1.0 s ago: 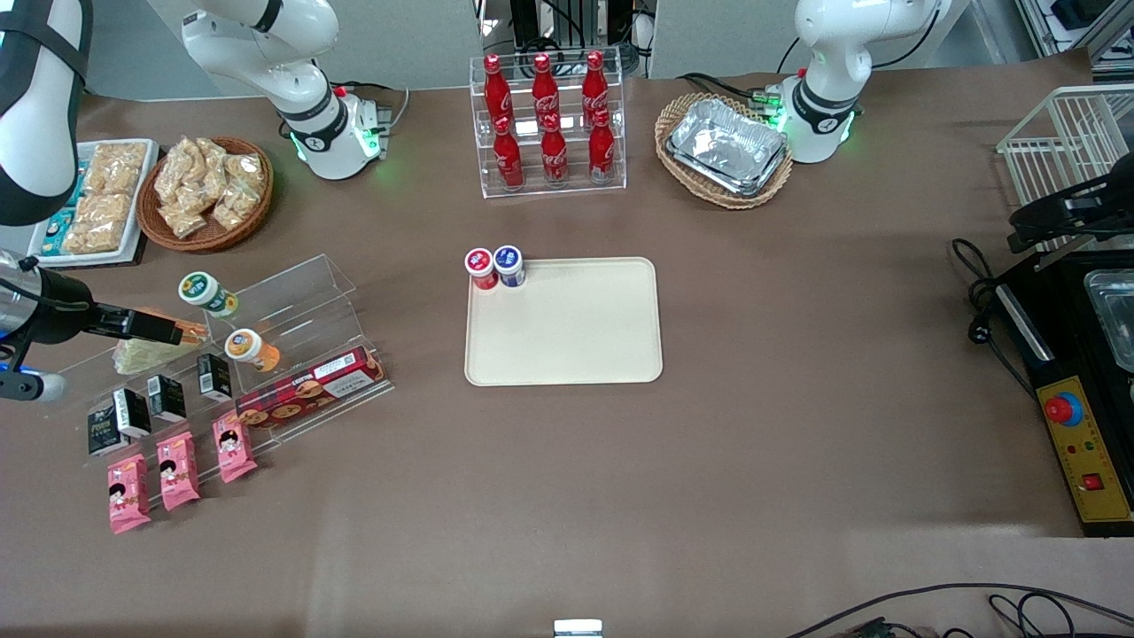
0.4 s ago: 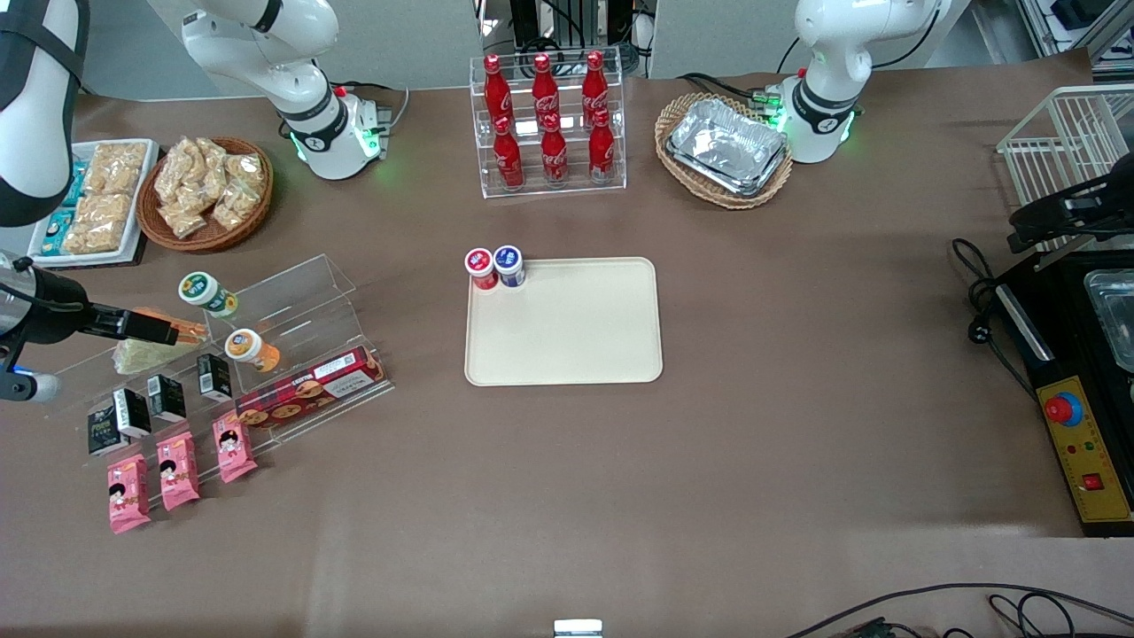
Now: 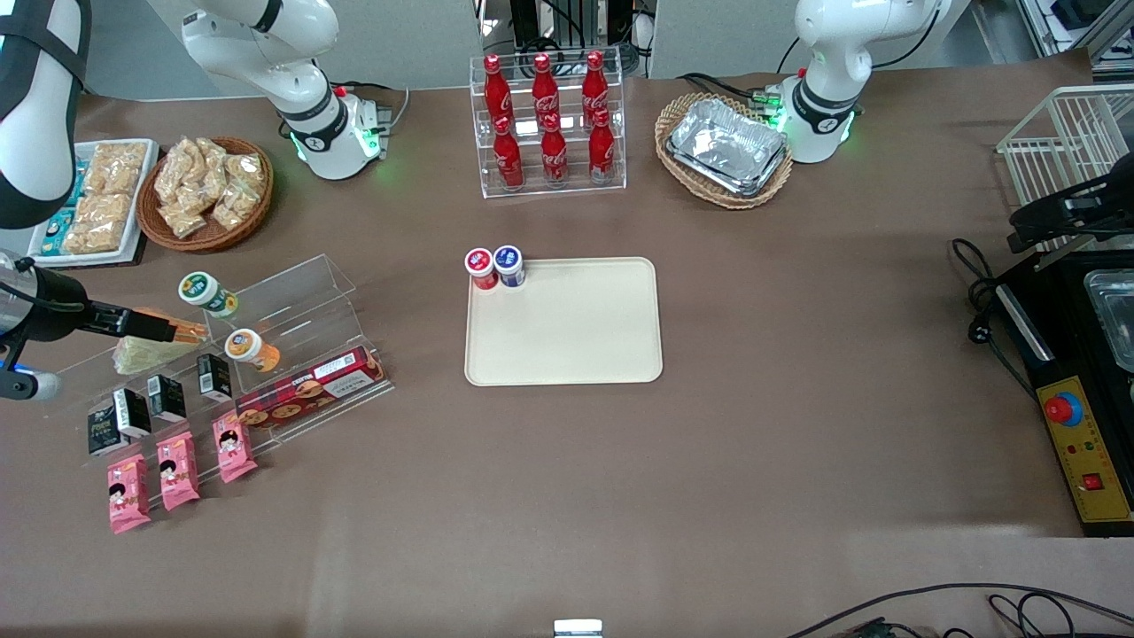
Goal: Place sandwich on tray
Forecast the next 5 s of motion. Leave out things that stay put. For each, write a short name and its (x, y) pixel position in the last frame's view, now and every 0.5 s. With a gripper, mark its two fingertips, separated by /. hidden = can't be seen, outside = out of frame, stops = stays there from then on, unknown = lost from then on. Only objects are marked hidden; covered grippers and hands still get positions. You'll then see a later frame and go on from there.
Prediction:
wrapped triangular sandwich: (156, 340) (156, 340) (156, 340) (156, 340) (156, 340) (155, 341) (150, 345) (125, 360) (115, 383) (179, 394) (294, 388)
gripper: (111, 321)/(172, 334) (61, 281)/(107, 319) (17, 278)/(45, 322) (70, 297)/(89, 339) (116, 310)/(129, 351) (135, 312)/(147, 352) (145, 327)/(152, 344) (103, 340)/(113, 354) (74, 360)/(92, 369) (136, 378)/(161, 373) (273, 371)/(293, 351)

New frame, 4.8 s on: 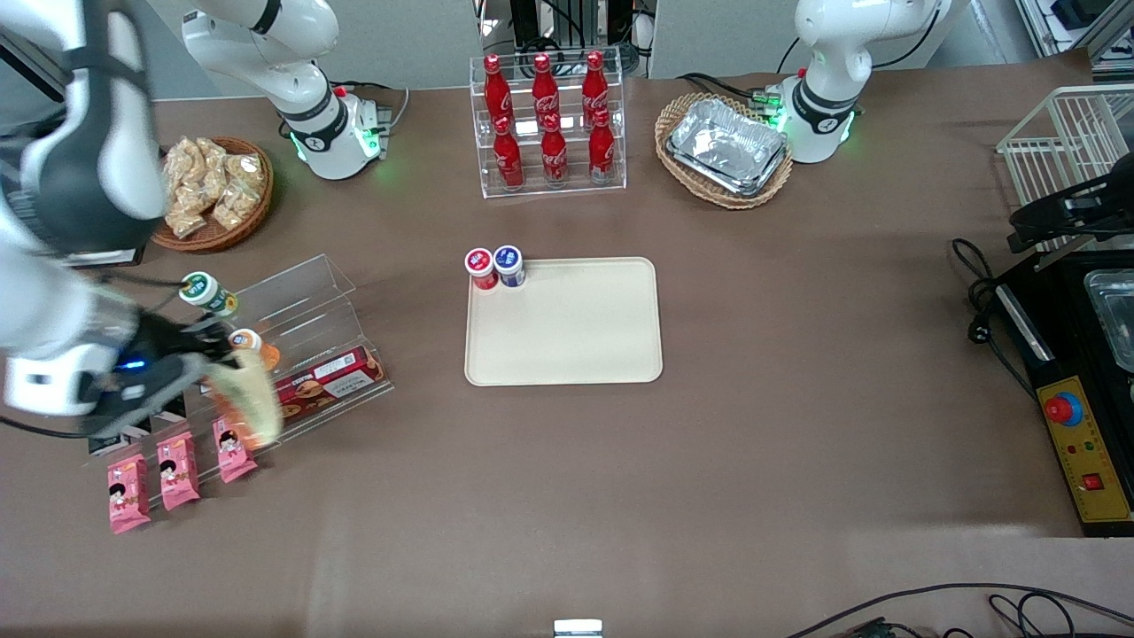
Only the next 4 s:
wrapped triangular sandwich: (246, 397) (364, 374) (483, 351) (549, 344) (551, 353) stops
gripper: (207, 380)/(230, 365) (383, 343)/(397, 320) (503, 339)/(505, 317) (535, 347)/(533, 328) (541, 352)/(538, 329) (545, 359)/(540, 329) (530, 372)/(531, 326) (426, 388)/(445, 334) (263, 369)/(312, 319)

